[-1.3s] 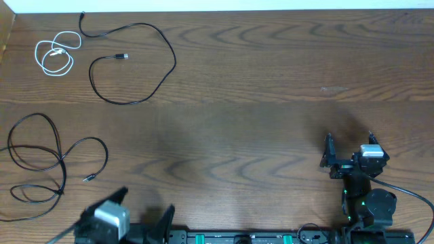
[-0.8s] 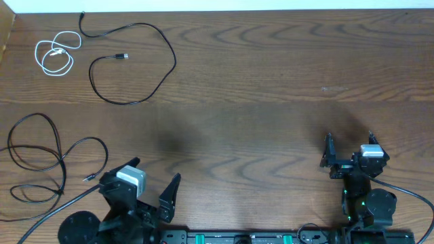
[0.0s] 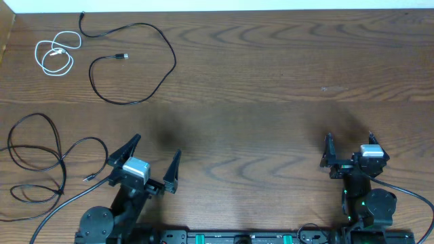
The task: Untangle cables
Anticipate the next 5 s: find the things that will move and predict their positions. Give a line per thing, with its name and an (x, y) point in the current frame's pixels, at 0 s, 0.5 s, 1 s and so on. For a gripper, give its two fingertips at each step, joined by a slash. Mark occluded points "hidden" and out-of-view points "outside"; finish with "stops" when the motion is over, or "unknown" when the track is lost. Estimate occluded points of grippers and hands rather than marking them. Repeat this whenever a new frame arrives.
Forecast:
robot's left gripper: (141, 135)/(178, 150) (140, 133)/(177, 144) (131, 131)/(166, 135) (122, 129)/(158, 130) (122, 138)/(155, 133) (121, 140)/(155, 136) stops

